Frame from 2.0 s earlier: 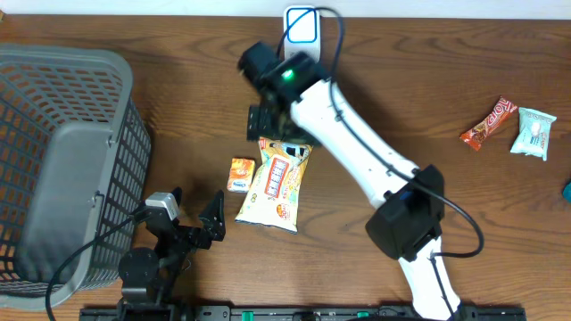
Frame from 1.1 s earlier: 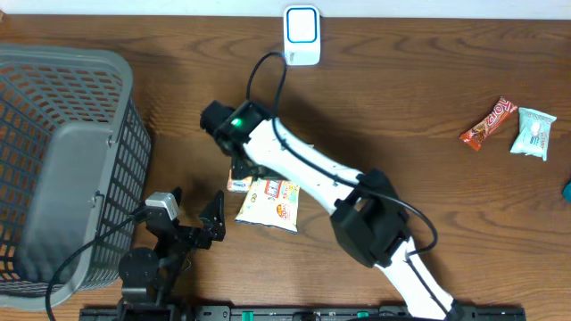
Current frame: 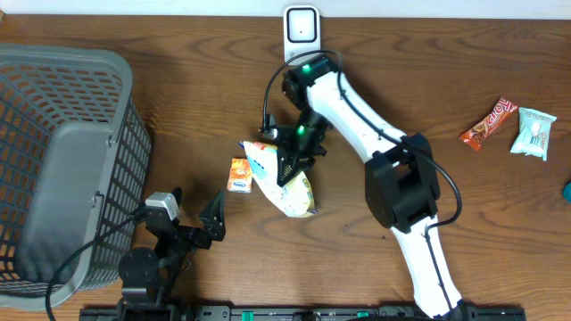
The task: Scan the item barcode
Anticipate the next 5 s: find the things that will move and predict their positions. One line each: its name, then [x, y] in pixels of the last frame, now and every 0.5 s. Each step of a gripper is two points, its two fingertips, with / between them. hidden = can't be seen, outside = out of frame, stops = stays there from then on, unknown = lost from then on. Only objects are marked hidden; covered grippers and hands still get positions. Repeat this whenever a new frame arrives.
white and yellow snack bag: [280, 178] [252, 162] [262, 152] [328, 151] [325, 144] [291, 159] [285, 128] [302, 116] [269, 169] [283, 181] [288, 176]
robot's right gripper: [282, 184]/[282, 184] [251, 168]/[251, 168] [252, 149]/[252, 149] [348, 144]/[348, 144] [324, 149]/[324, 149] [296, 162]/[296, 162] [290, 124]/[290, 124] [305, 127]/[305, 127] [276, 171]/[276, 171] [292, 169]/[292, 169] [325, 133]/[335, 133]

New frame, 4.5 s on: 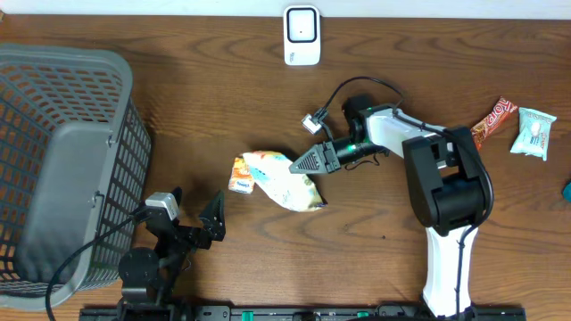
white and yellow snack bag: [283, 181] [288, 176] [294, 171] [294, 172] [286, 174] [289, 180] [311, 154] [286, 134] [274, 94] [272, 109] [275, 153]
robot's right gripper: [292, 169]/[292, 169] [325, 133]/[335, 133] [294, 161]/[320, 147] [292, 185]/[314, 170] [288, 179]/[301, 174] [300, 186]/[300, 186] [321, 161]/[321, 161] [306, 135]/[306, 135] [281, 69]/[281, 69] [289, 120]/[291, 116] [281, 160]/[285, 149]

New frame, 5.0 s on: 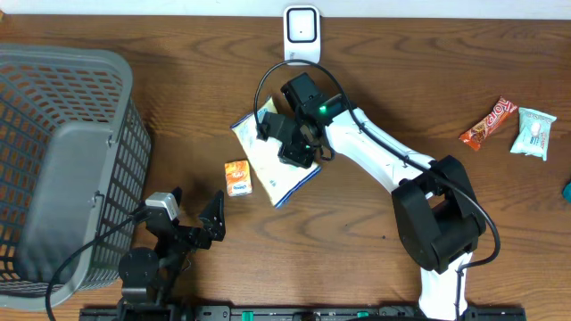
white and yellow snack bag: [275, 153] [279, 149] [283, 144] [290, 136] [292, 135] [290, 127] [287, 117] [285, 96] [283, 60] [282, 23] [281, 16]
robot's right gripper: [281, 160]/[285, 149] [294, 150]/[294, 150] [286, 149]/[291, 135] [292, 122]/[312, 86] [281, 144]/[295, 115] [289, 142]/[289, 141] [297, 115]/[297, 114] [284, 128]/[284, 127] [262, 28]/[263, 28] [279, 19]/[280, 19] [272, 2]/[272, 2]

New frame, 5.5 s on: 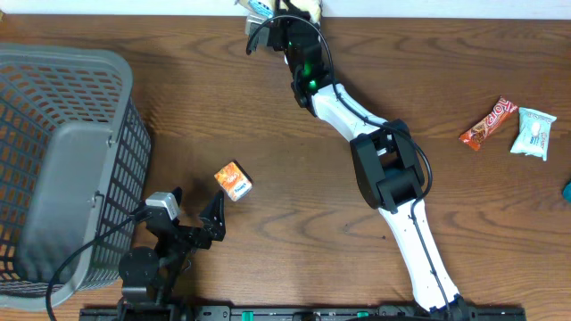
white and yellow snack bag: [282, 9] [416, 9] [536, 100] [542, 104] stops
small orange tissue pack: [233, 180] [233, 180] [233, 180] [233, 180] [233, 180] [233, 180] [233, 180] [236, 182] [258, 184] [294, 182] [307, 171]
robot's right gripper: [281, 0]/outside outside [528, 97]/[547, 96] [517, 47]/[569, 59] [406, 36]/[453, 53] [279, 122]/[309, 121] [239, 173]/[258, 171] [239, 185]/[247, 186] [275, 199]/[275, 199] [304, 192]/[304, 192] [318, 184]/[318, 184]

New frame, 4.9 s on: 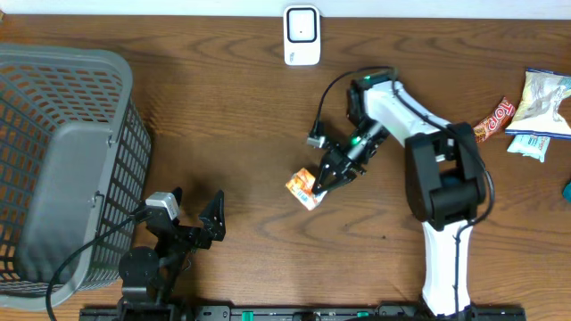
small orange tissue pack: [306, 188] [309, 103] hidden hidden hidden hidden hidden hidden hidden [507, 86] [507, 86]
robot's right gripper: [317, 191]/[317, 191] [319, 95]/[319, 95] [322, 24]/[322, 24] [312, 17]/[312, 17] [312, 18]/[312, 18] [312, 20]/[312, 20] [311, 21]/[311, 21] [332, 27]/[332, 27] [499, 83]/[505, 81] [476, 52]/[526, 55] [538, 35]/outside

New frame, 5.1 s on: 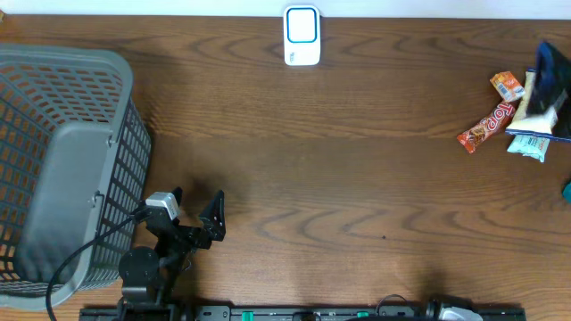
robot's left gripper: [181, 189]/[220, 193] [181, 189]/[220, 193] [181, 189]/[220, 193] [181, 189]/[220, 193] [181, 189]/[220, 193] [181, 189]/[220, 193] [181, 189]/[220, 193] [181, 189]/[220, 193] [173, 187]/[214, 189] [163, 183]/[210, 189] [163, 182]/[210, 189]
robot's right gripper: [552, 50]/outside [544, 202]/outside [485, 200]/[565, 202] [441, 175]/[502, 174] [424, 176]/[477, 175] [420, 181]/[471, 181] stops

